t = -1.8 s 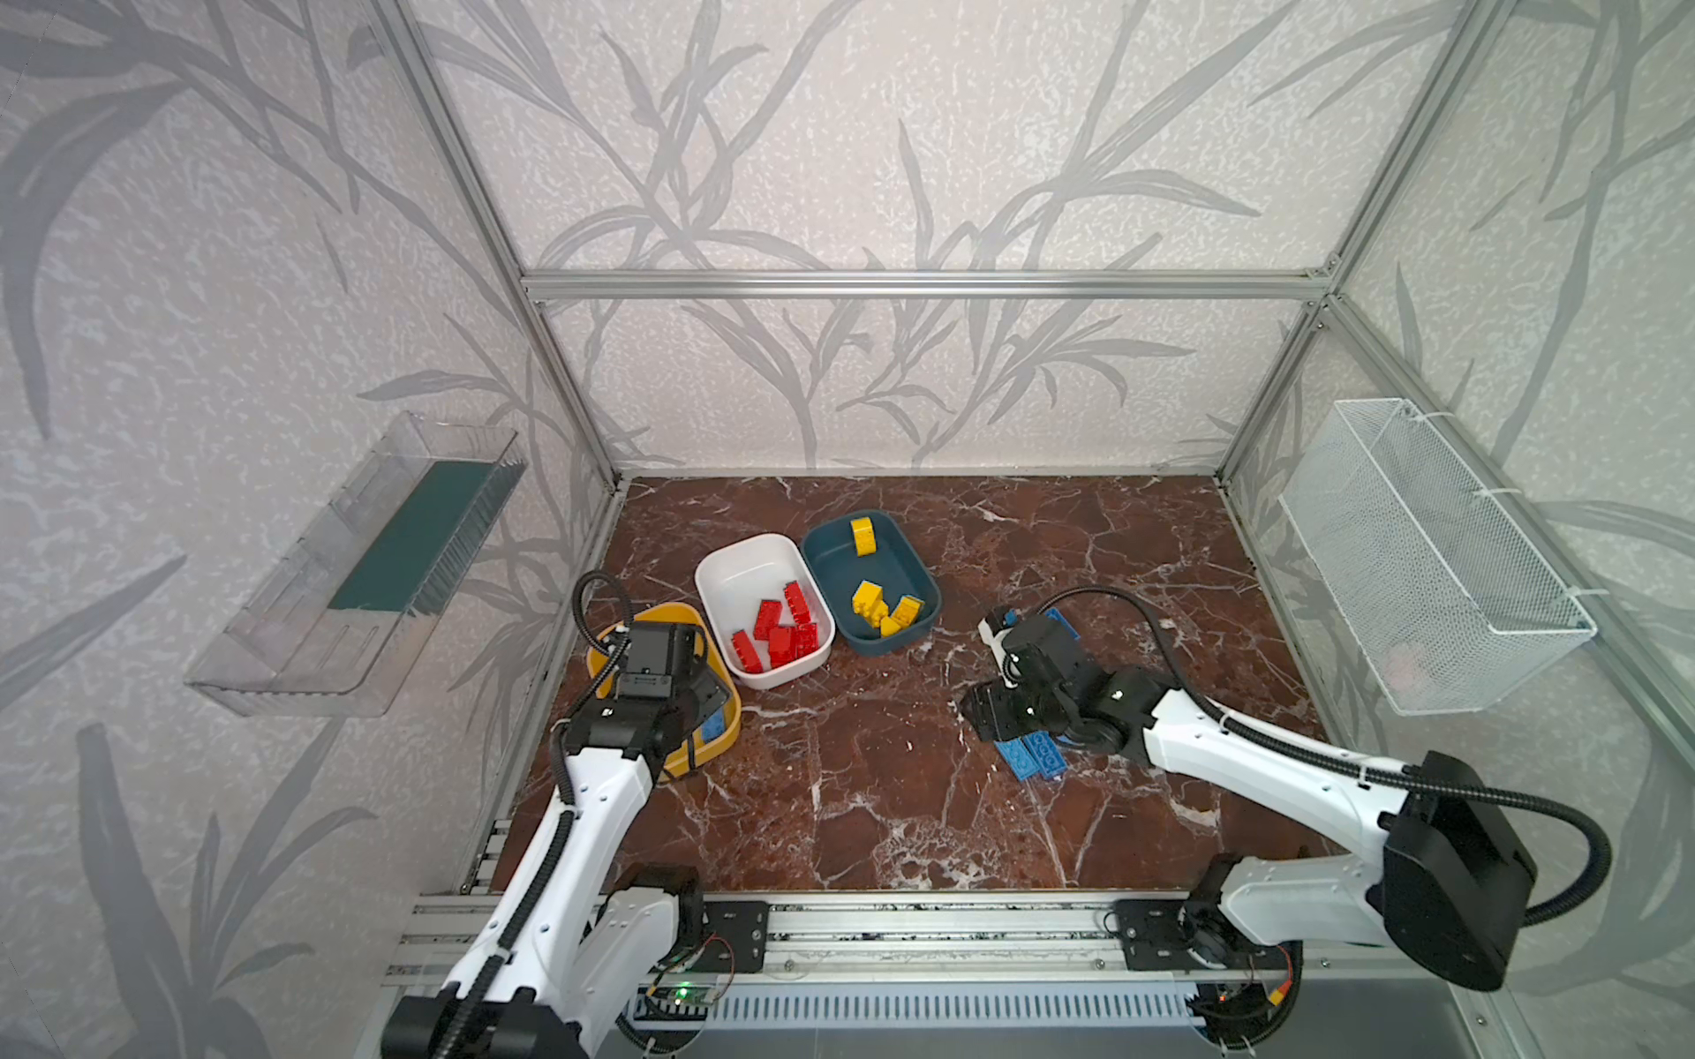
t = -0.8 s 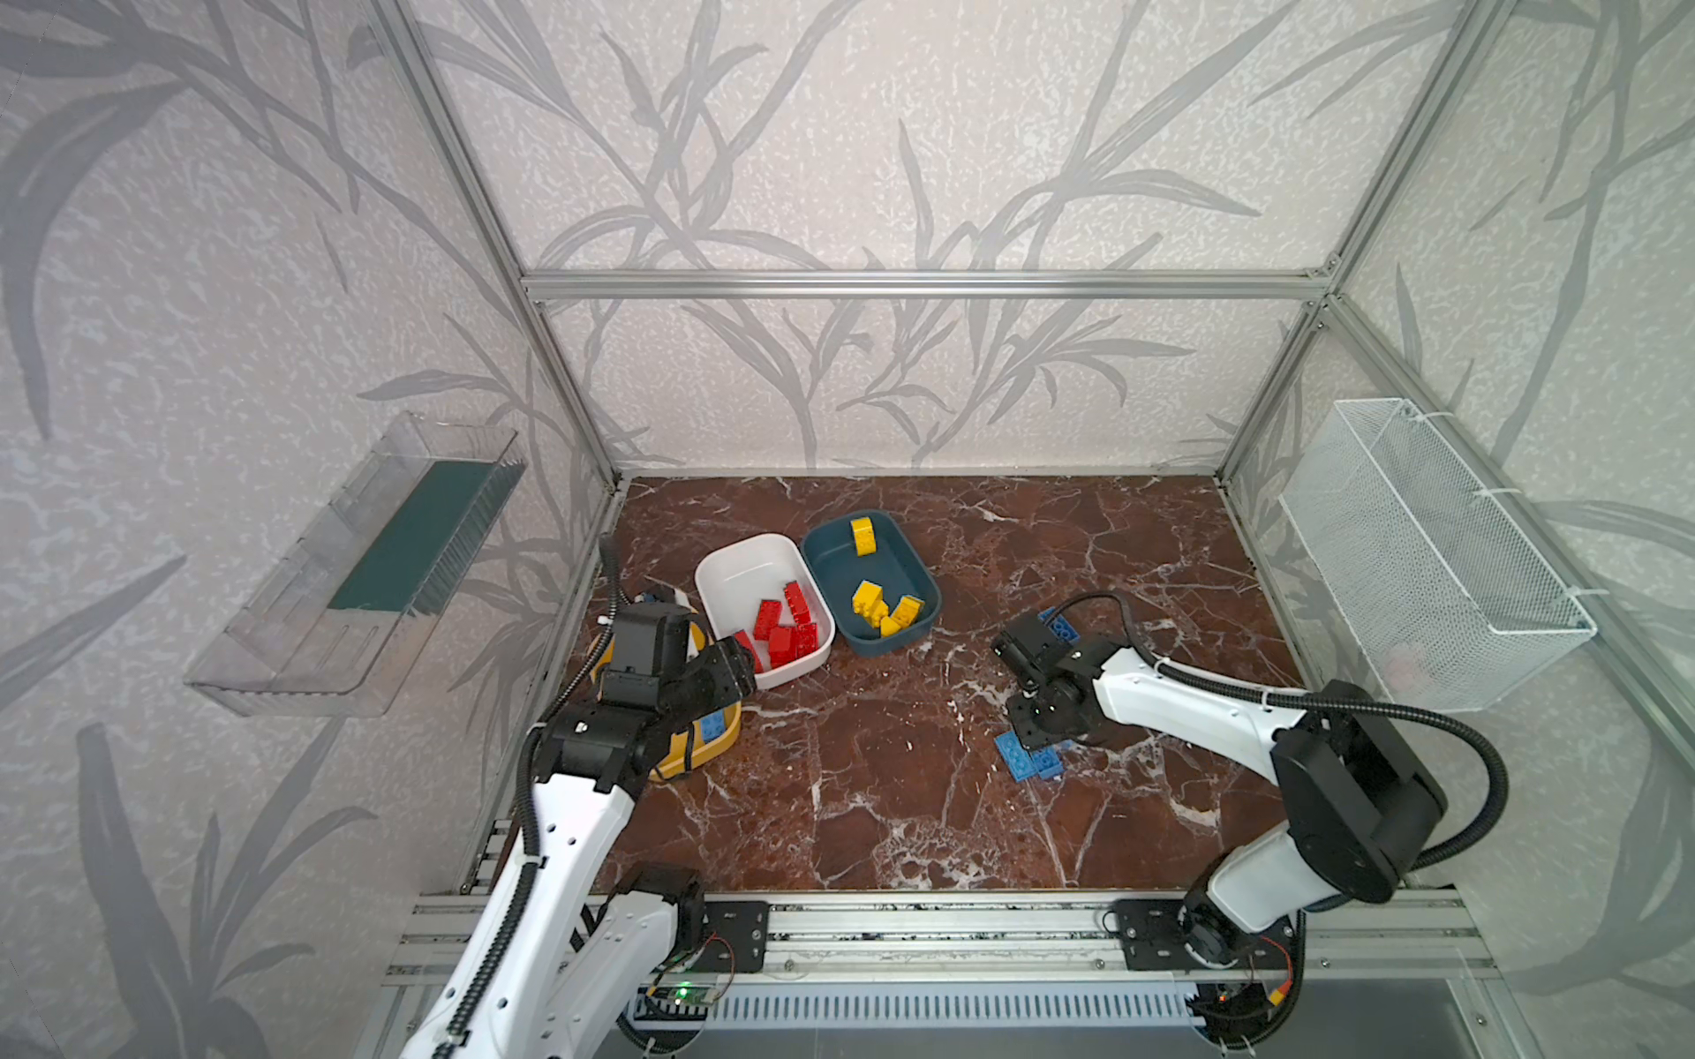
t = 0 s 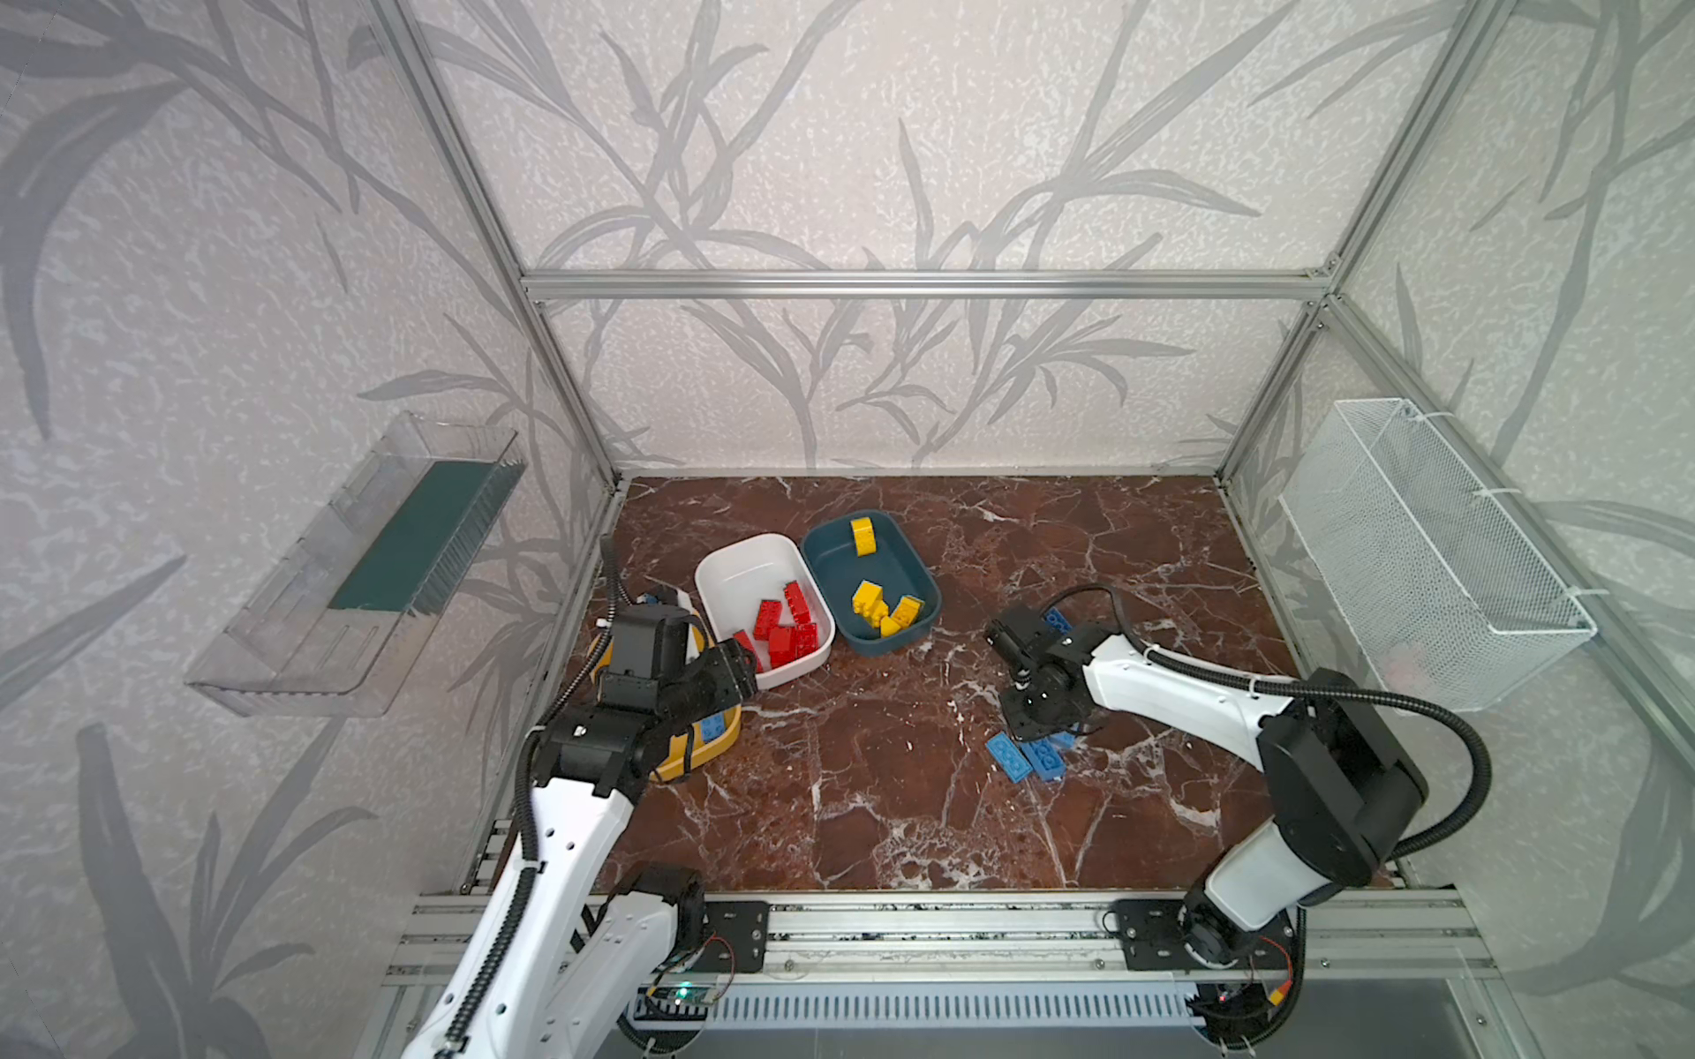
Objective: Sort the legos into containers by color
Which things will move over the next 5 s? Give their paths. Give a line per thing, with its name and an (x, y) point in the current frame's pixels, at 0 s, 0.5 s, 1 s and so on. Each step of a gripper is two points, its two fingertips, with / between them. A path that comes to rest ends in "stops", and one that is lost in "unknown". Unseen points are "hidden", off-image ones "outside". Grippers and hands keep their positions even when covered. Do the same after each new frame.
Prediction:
blue lego brick: (1046, 757) (1054, 768) (1056, 772) (1055, 776) (1030, 768) (922, 706) (781, 698) hidden hidden hidden hidden
blue lego brick: (710, 717) (710, 717) (710, 717) (710, 717) (710, 717) (710, 717) (710, 717) hidden hidden (662, 717) (662, 717)
robot's left gripper: (709, 676)/(754, 657) (707, 678)/(752, 659) (711, 678)/(755, 659) (711, 678)/(755, 659) (711, 678)/(755, 660) (690, 667)/(736, 649) (645, 654)/(696, 637) (653, 669)/(703, 653) (685, 664)/(730, 646) (814, 689)/(866, 682) (930, 715)/(984, 709)
robot's right gripper: (1026, 724)/(1036, 721) (1004, 690)/(1029, 682) (1029, 764)/(1083, 746) (1025, 768)/(1059, 757) (1034, 767)/(1054, 760) (958, 702)/(978, 694) (748, 663)/(765, 654) (679, 701)/(703, 688) (723, 655)/(760, 640) (948, 597)/(989, 594) (1079, 637)/(1140, 653)

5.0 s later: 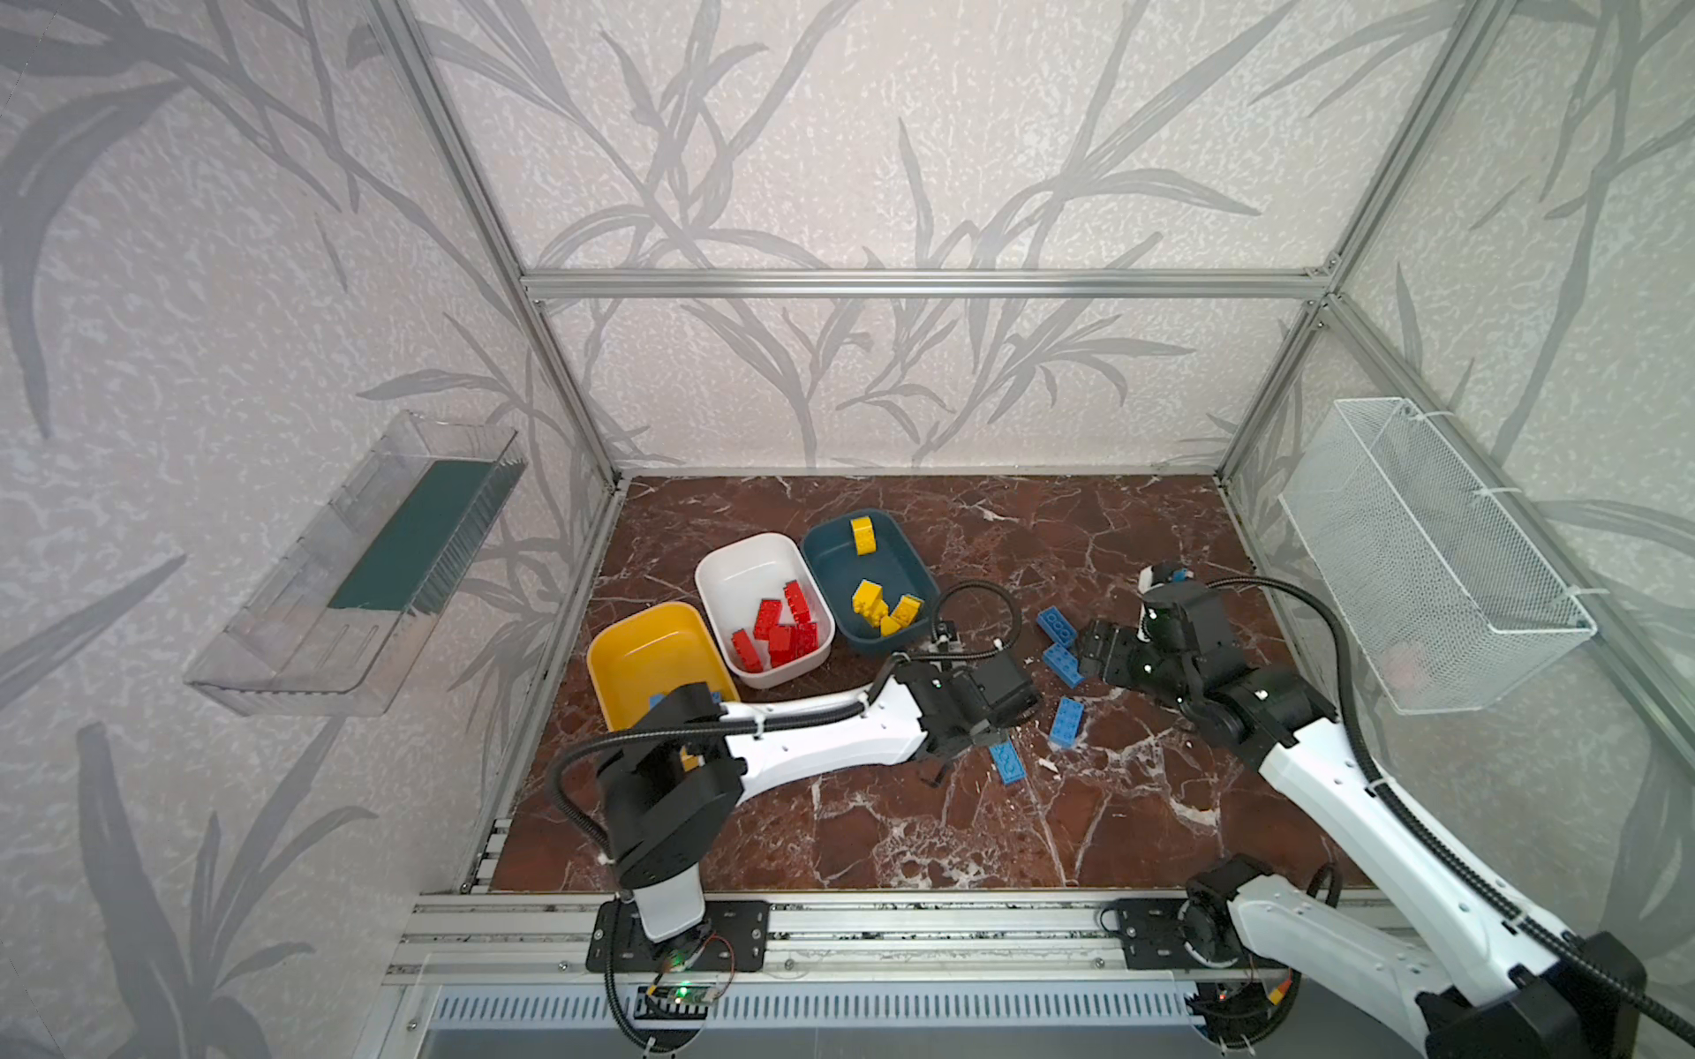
blue lego brick: (1006, 757) (1022, 747) (1035, 752) hidden hidden hidden hidden hidden hidden (694, 686) (691, 686)
robot's left gripper: (930, 715)/(984, 709) (953, 744)/(1001, 734) (973, 737)/(1022, 728) (1006, 748)/(1061, 754) (1011, 747)/(1064, 762) (1008, 744)/(1051, 756) (939, 688)/(983, 692) (734, 648)/(777, 629) (657, 685)/(692, 654) (655, 686)/(700, 647) (666, 657)/(721, 626)
robot's right gripper: (1079, 637)/(1140, 653) (1102, 658)/(1164, 680) (1100, 660)/(1160, 681) (1109, 660)/(1168, 684) (1109, 664)/(1166, 689) (1108, 664)/(1164, 689) (1074, 670)/(1124, 687) (945, 714)/(993, 701) (932, 713)/(980, 699) (962, 698)/(1016, 691) (1043, 691)/(1107, 711)

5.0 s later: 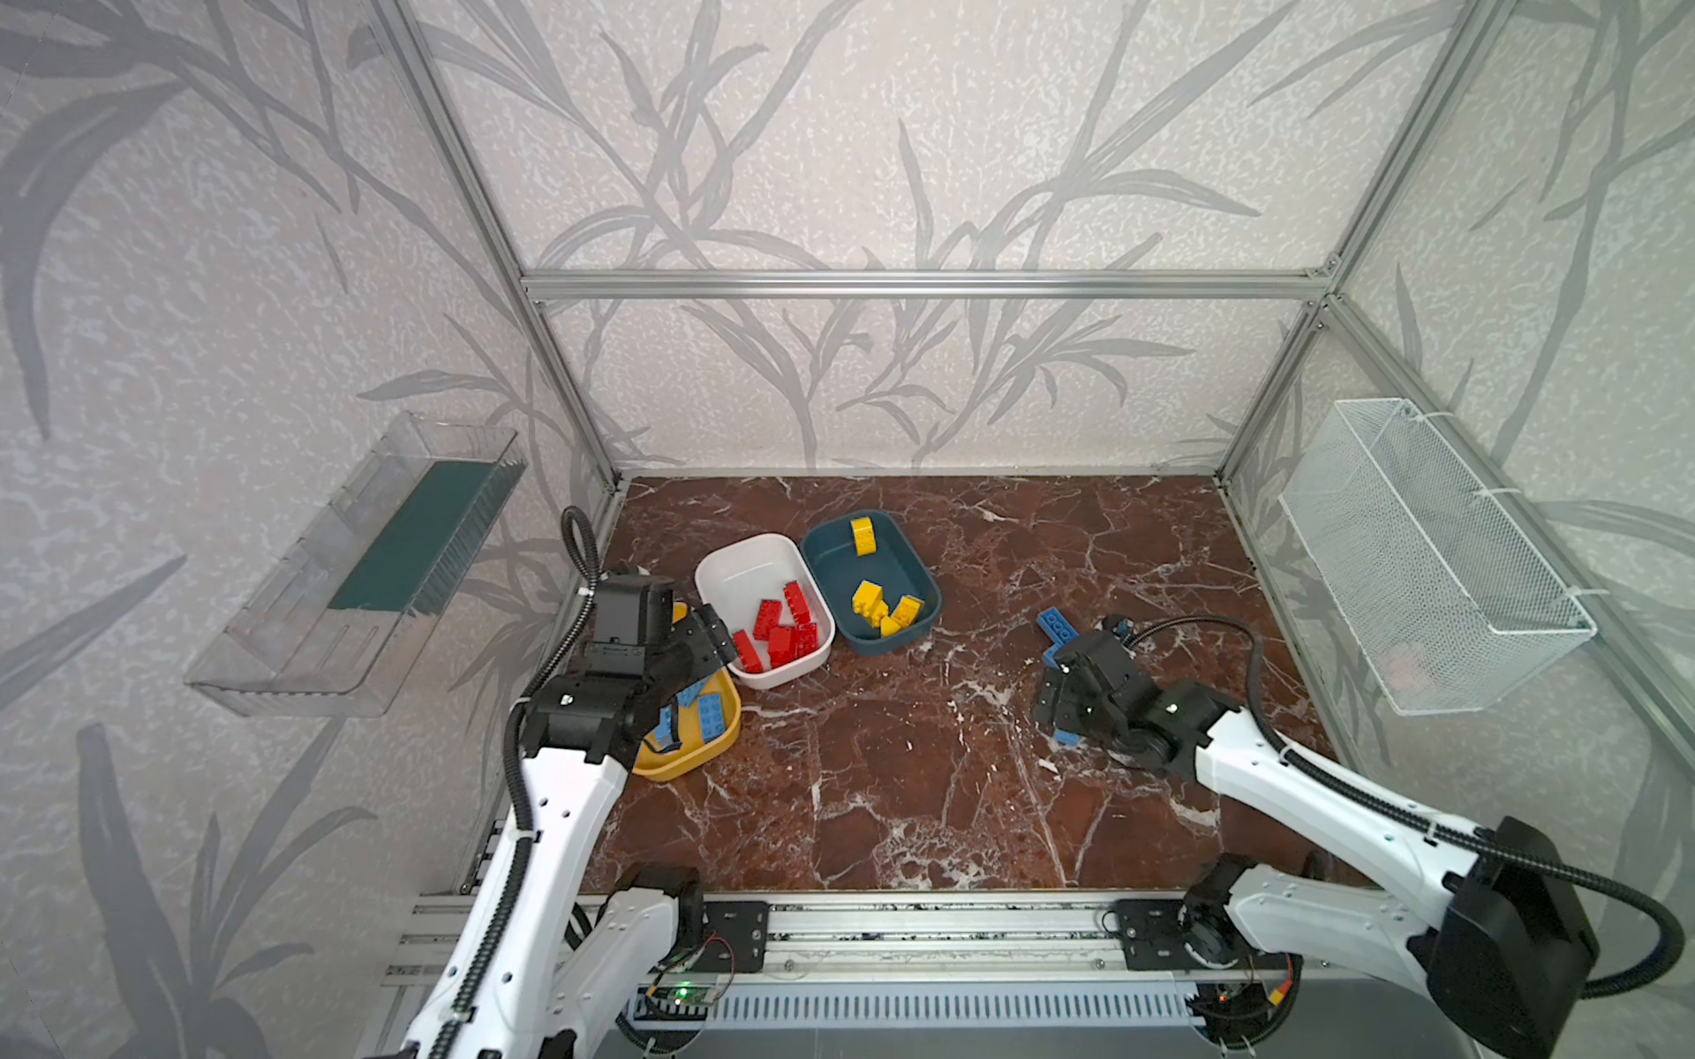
blue lego brick: (1067, 723) (1067, 723) (1067, 723) (1057, 723) (953, 681) (794, 685) (723, 722) (676, 747) (670, 752) hidden (670, 752)
robot's left gripper: (666, 657)/(721, 626) (679, 674)/(735, 649) (681, 670)/(737, 647) (681, 669)/(737, 647) (656, 628)/(715, 603) (627, 591)/(688, 563) (629, 609)/(691, 581) (646, 609)/(708, 583) (799, 601)/(864, 600) (964, 631)/(1022, 651) (1005, 658)/(1052, 689)
robot's right gripper: (1043, 691)/(1107, 711) (1051, 702)/(1100, 721) (1043, 700)/(1084, 717) (1047, 709)/(1068, 717) (959, 677)/(979, 680) (755, 674)/(774, 672) (667, 690)/(687, 690) (681, 679)/(718, 680) (923, 563)/(953, 577) (1128, 546)/(1156, 580) (1164, 571)/(1182, 610)

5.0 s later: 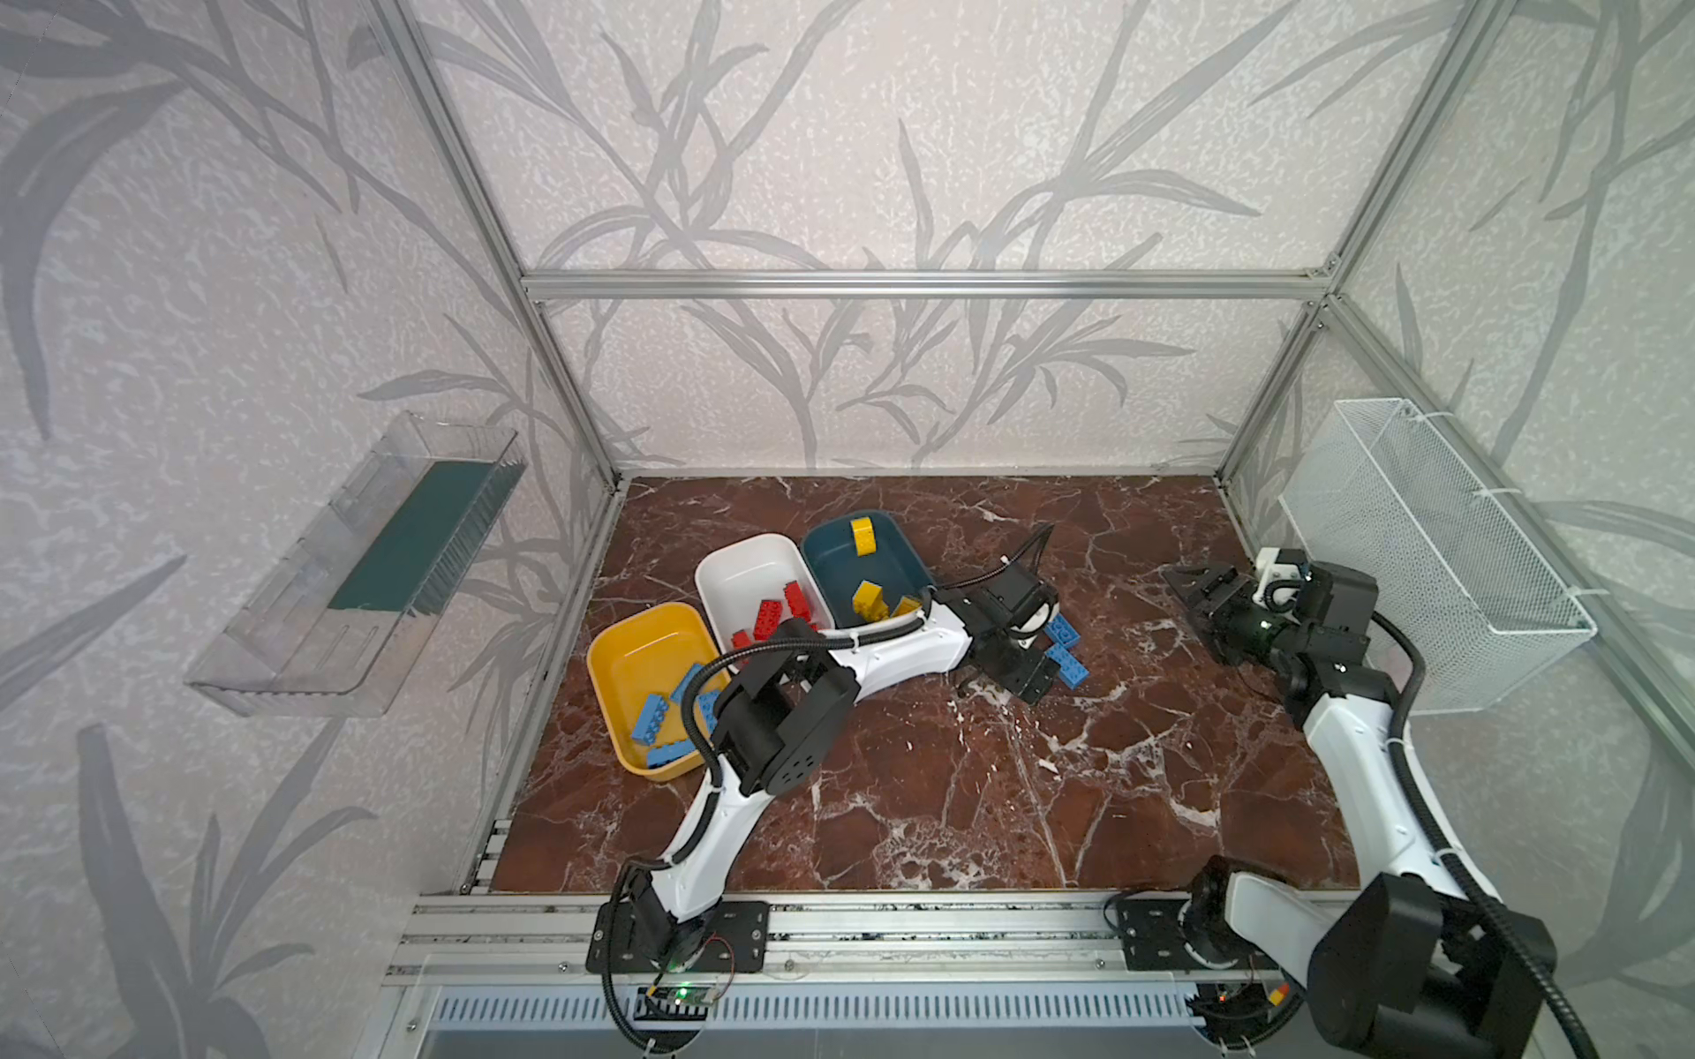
blue lego brick: (1065, 665) hidden hidden hidden hidden hidden hidden (670, 715) hidden hidden hidden
robot's left gripper: (1005, 658)/(1052, 689) (1042, 652)/(1082, 687) (1052, 653)/(1081, 680) (1035, 647)/(1066, 674) (955, 590)/(999, 607) (701, 624)/(747, 606) (657, 702)/(696, 668) (672, 677)/(719, 636) (693, 664)/(742, 632) (700, 679)/(749, 649) (700, 678)/(750, 649)
robot's right gripper: (1164, 571)/(1182, 610) (1165, 566)/(1181, 602) (1164, 566)/(1178, 603) (1163, 569)/(1180, 601) (1099, 600)/(1128, 620) (1010, 626)/(1043, 635) (996, 624)/(1029, 632) (1035, 612)/(1075, 629) (1036, 595)/(1089, 610) (1021, 620)/(1071, 632) (1016, 640)/(1062, 638)

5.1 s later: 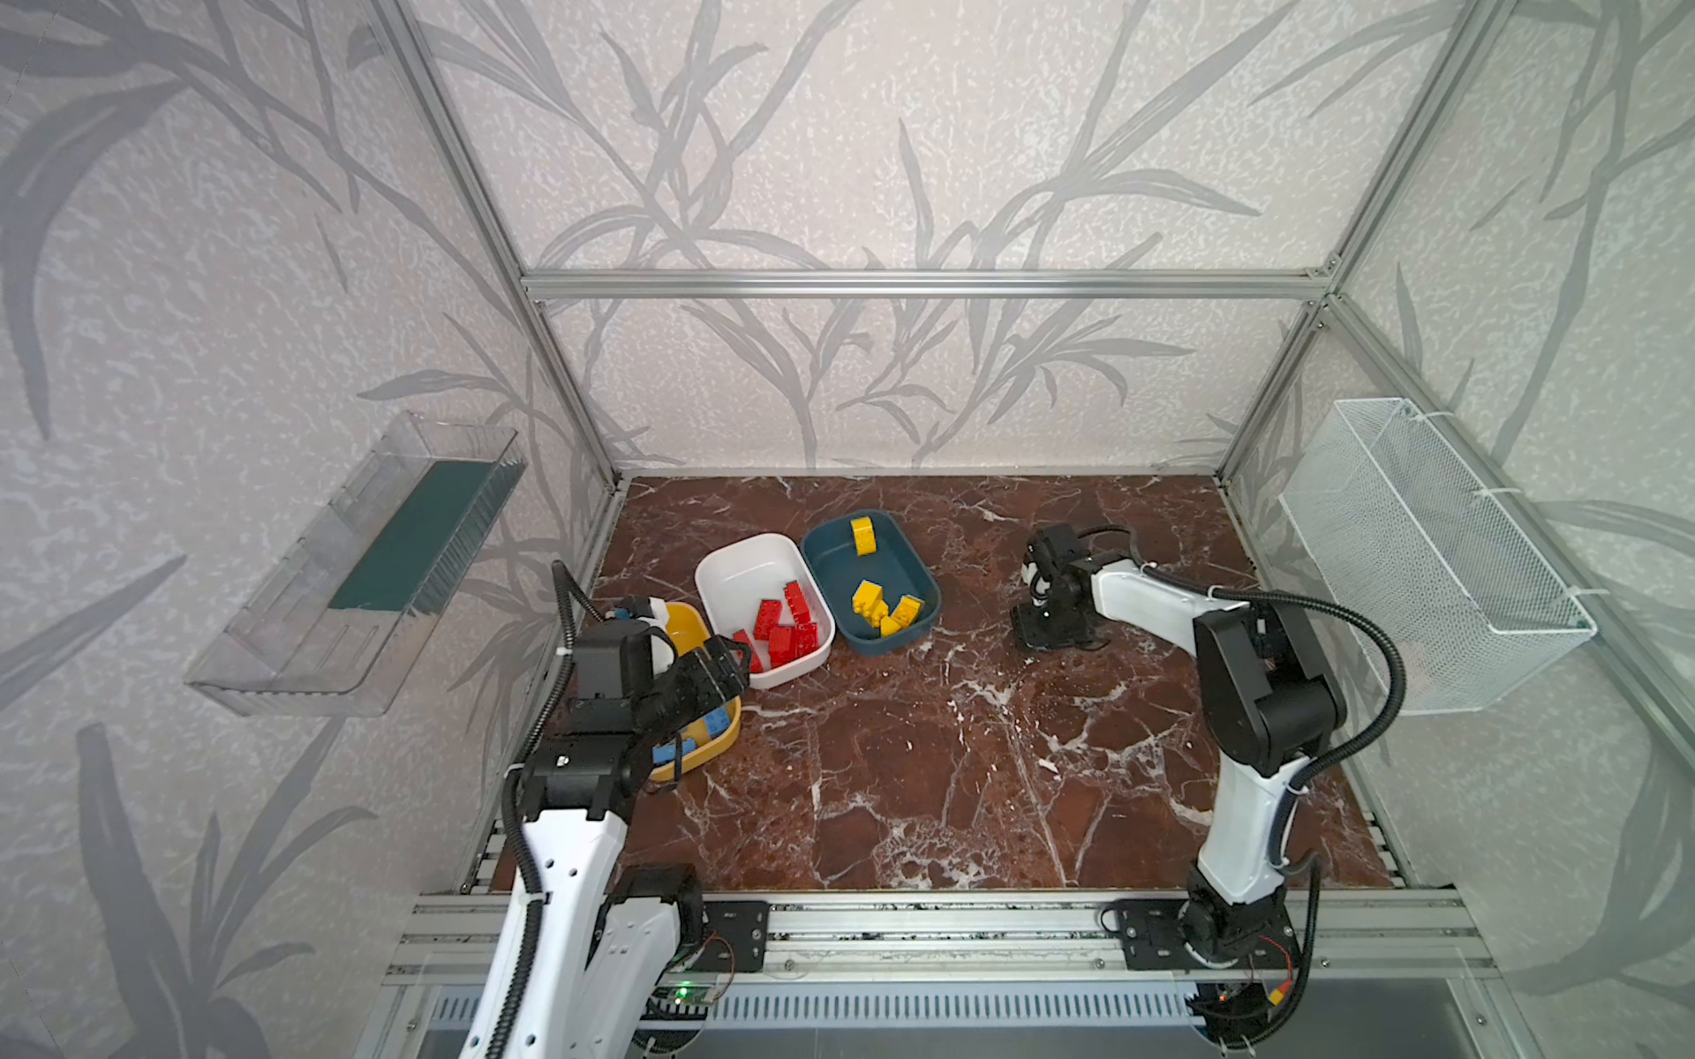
blue lego brick: hidden hidden (936, 618) (755, 654) (726, 679) (697, 705) hidden hidden hidden hidden hidden
robot's left gripper: (700, 678)/(749, 649) (698, 678)/(748, 649) (665, 612)/(719, 583) (619, 600)/(682, 558) (628, 610)/(691, 569) (616, 606)/(683, 561) (631, 663)/(702, 629) (637, 648)/(706, 628) (655, 622)/(720, 608) stops
robot's right gripper: (1017, 643)/(1057, 639) (1032, 647)/(1052, 644) (934, 641)/(952, 634) (756, 679)/(773, 669) (682, 711)/(711, 694) (749, 695)/(795, 663) (1005, 601)/(1069, 586) (1116, 636)/(1190, 639) (1127, 628)/(1197, 637) (1108, 629)/(1172, 632) (1089, 610)/(1151, 605)

